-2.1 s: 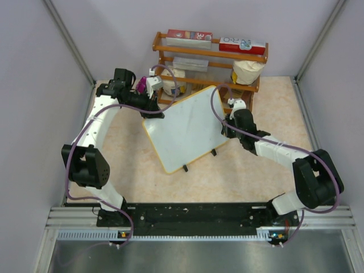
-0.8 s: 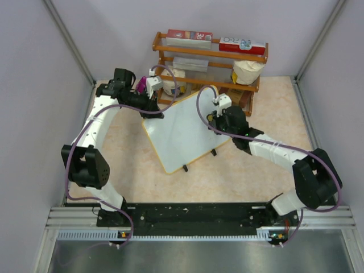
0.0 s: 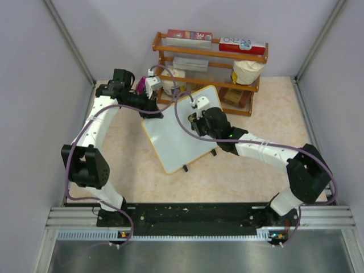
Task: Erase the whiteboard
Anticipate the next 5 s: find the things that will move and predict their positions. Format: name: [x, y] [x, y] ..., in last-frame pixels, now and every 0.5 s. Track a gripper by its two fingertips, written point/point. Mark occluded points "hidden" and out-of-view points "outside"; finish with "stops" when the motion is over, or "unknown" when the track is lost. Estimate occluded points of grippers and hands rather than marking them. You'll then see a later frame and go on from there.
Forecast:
yellow and black eraser: [193, 121] [174, 127] [196, 105] [208, 97] [198, 104] [167, 136] [164, 150] [193, 135] [216, 126] [209, 136] [183, 151]
robot's right gripper: [193, 124]/[196, 122] [175, 131]/[177, 128] [196, 105]/[199, 103] [216, 95]/[219, 94] [198, 106]/[200, 104] [167, 138]/[169, 135] [164, 146]/[166, 143] [194, 132]/[196, 129] [220, 122]/[223, 120] [213, 132]/[215, 130] [185, 146]/[187, 143]

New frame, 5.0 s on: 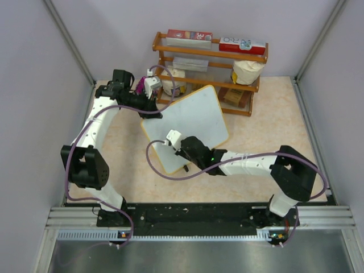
yellow and black eraser: [181, 152] [163, 167] [182, 158] [233, 131] [253, 148] [262, 157] stops
robot's left gripper: [162, 115]/[162, 116] [163, 115]/[164, 117] [163, 115]/[164, 117] [163, 115]/[164, 116] [163, 116]/[164, 117] [163, 116]/[164, 117] [163, 116]/[164, 117] [163, 116]/[164, 117] [161, 114]/[163, 118] [159, 111]/[164, 120] [154, 98]/[165, 111]
robot's right gripper: [183, 147]/[185, 144] [163, 161]/[164, 158] [177, 149]/[179, 145] [231, 125]/[234, 123] [255, 144]/[258, 143] [262, 157]/[265, 155] [259, 160]/[266, 156] [255, 160]/[265, 155] [256, 153]/[267, 148] [257, 145]/[269, 139] [255, 139]/[270, 132]

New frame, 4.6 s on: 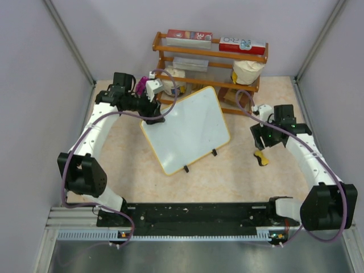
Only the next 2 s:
robot's left gripper: [159, 110]/[165, 120] [150, 94]/[162, 107] [111, 99]/[131, 102] [104, 110]/[124, 110] [103, 106]/[123, 106]
robot's right gripper: [257, 145]/[269, 139] [253, 137]/[271, 129] [257, 121]/[279, 115] [263, 108]/[288, 103] [262, 107]/[287, 102]

